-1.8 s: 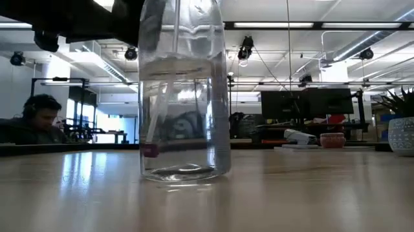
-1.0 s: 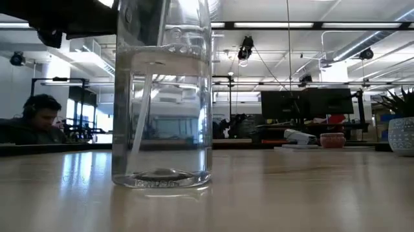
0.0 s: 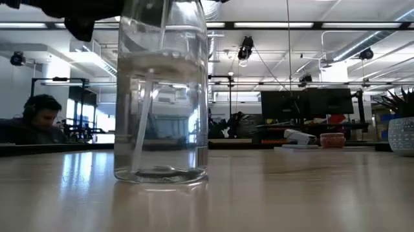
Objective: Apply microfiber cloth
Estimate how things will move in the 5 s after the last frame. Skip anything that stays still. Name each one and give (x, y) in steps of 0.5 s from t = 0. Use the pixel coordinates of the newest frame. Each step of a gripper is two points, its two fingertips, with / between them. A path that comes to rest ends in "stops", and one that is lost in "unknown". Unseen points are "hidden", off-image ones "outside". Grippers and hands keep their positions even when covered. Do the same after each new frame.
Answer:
black smartphone: hidden hidden hidden hidden hidden (159, 16) (163, 22) (163, 21) (178, 19) (184, 17) (183, 16)
left gripper: (154, 5)/(152, 0) (153, 13)/(151, 7) (151, 15)/(149, 9) (150, 14)/(149, 7) (150, 17)/(148, 11) (152, 30)/(149, 25) (154, 42)/(151, 35) (154, 41)/(151, 34) (164, 42)/(161, 35) (168, 41)/(165, 35) (168, 40)/(165, 34)

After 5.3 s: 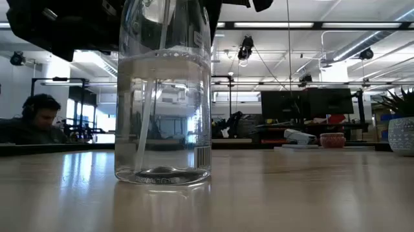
clear spray bottle: (164, 63) (172, 66) (175, 70) (168, 66) (161, 63) (157, 61) (157, 61) (157, 62) (158, 63) (158, 63) (164, 66)
black smartphone: (183, 16) (182, 14) (169, 8) hidden hidden (181, 18) (181, 19) (181, 22) (181, 24) (183, 17) hidden
left gripper: (168, 40)/(165, 34) (168, 39)/(165, 32) (162, 26)/(158, 19) (159, 22)/(157, 15) (156, 18)/(155, 11) (157, 17)/(157, 10) (159, 19)/(159, 10) (159, 21)/(160, 13) (159, 22)/(160, 14) (161, 15)/(162, 8) (164, 9)/(164, 3)

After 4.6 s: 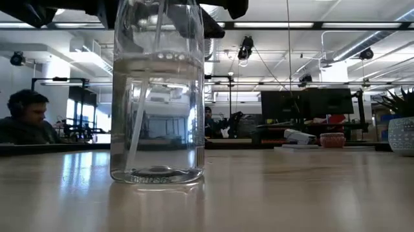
clear spray bottle: (158, 63) (165, 67) (167, 69) (177, 69) (230, 72) (283, 75) (289, 79) stops
black smartphone: (183, 16) hidden hidden (164, 56) (168, 60) (171, 64) (171, 69) (168, 63) (103, 23) (20, 69) (0, 111)
left gripper: (162, 14)/(162, 6) (164, 8)/(164, 2) (159, 35)/(158, 30) (151, 75)/(149, 71) (154, 81)/(152, 77) (157, 88)/(155, 84) (157, 92)/(155, 88) (149, 88)/(146, 84) (81, 55)/(78, 50) outside outside

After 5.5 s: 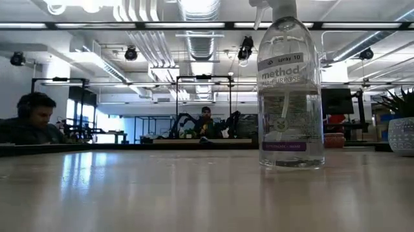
clear spray bottle: (289, 79) (289, 79) (289, 79) (289, 79) (289, 79) (289, 79) (289, 79) (289, 79) (291, 79) (298, 79) (317, 75)
black smartphone: hidden hidden hidden hidden hidden hidden hidden hidden (18, 153) (29, 154) (68, 156)
yellow microfiber cloth: hidden hidden hidden hidden hidden (16, 159) (28, 159) (41, 159) (54, 160) (63, 160) (88, 160)
left gripper: outside outside outside outside outside (23, 156)/(32, 152) (56, 153)/(65, 149) (89, 150)/(97, 147) (118, 150)/(125, 146) (131, 159)/(137, 156) (171, 165)/(175, 162)
right gripper: outside outside outside outside outside outside outside outside (286, 3)/(294, 18) (284, 3)/(288, 12) (295, 3)/(297, 9)

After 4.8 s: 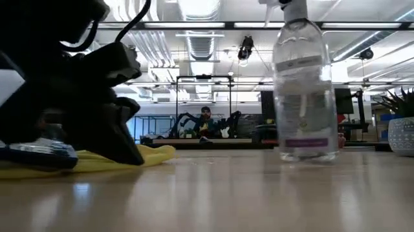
clear spray bottle: (302, 79) (339, 69) (314, 86) (297, 92) (279, 99) stops
black smartphone: (36, 154) (116, 159) (178, 154) (178, 154) (178, 154) (178, 154) (178, 154) (178, 154) (178, 154) (161, 152) (156, 148)
yellow microfiber cloth: (68, 160) (118, 159) (149, 155) (149, 155) (149, 155) (149, 155) (149, 155) (149, 155) (150, 155) (172, 154) (184, 151)
left gripper: (138, 165)/(144, 162) (219, 166)/(223, 162) (254, 158)/(259, 153) (213, 128)/(217, 124) (171, 99)/(175, 95) (137, 106)/(141, 101) (127, 119)/(131, 115) (102, 135)/(107, 130) (79, 152)/(87, 146) (96, 155)/(104, 146) (114, 154)/(129, 140)
right gripper: (282, 3)/(284, 9) (314, 3)/(317, 8) (290, 29)/(301, 29) (277, 41)/(288, 40) (263, 52)/(274, 50) (260, 49)/(271, 48) (259, 34)/(270, 40) (265, 15)/(272, 20) (265, 25)/(270, 28) (235, 123)/(242, 121) (214, 153)/(220, 148)

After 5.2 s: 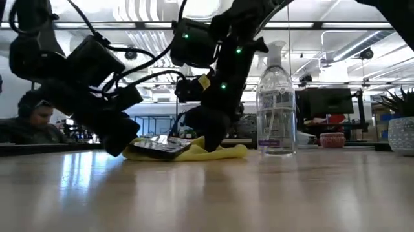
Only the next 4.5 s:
black smartphone: (160, 147) (157, 146) (151, 145) (154, 146) (155, 150) (158, 157) (170, 157) (172, 157) (168, 131) (174, 148)
yellow microfiber cloth: (183, 150) (173, 150) (169, 148) (168, 149) (169, 151) (156, 157) (129, 155) (124, 155) stops
left gripper: (116, 156)/(137, 138) (115, 157)/(137, 139) (111, 156)/(133, 139) (112, 150)/(128, 137) (106, 146)/(118, 137) (79, 142)/(95, 130) (93, 112)/(112, 84) (125, 117)/(129, 110) (79, 137)/(87, 130) (87, 141)/(96, 135)
right gripper: (210, 152)/(214, 147) (191, 151)/(197, 146) (186, 148)/(191, 142) (187, 148)/(194, 143) (194, 148)/(203, 144) (211, 131)/(219, 132) (188, 107)/(198, 121) (163, 94)/(200, 124) (158, 113)/(201, 124) (151, 161)/(181, 153)

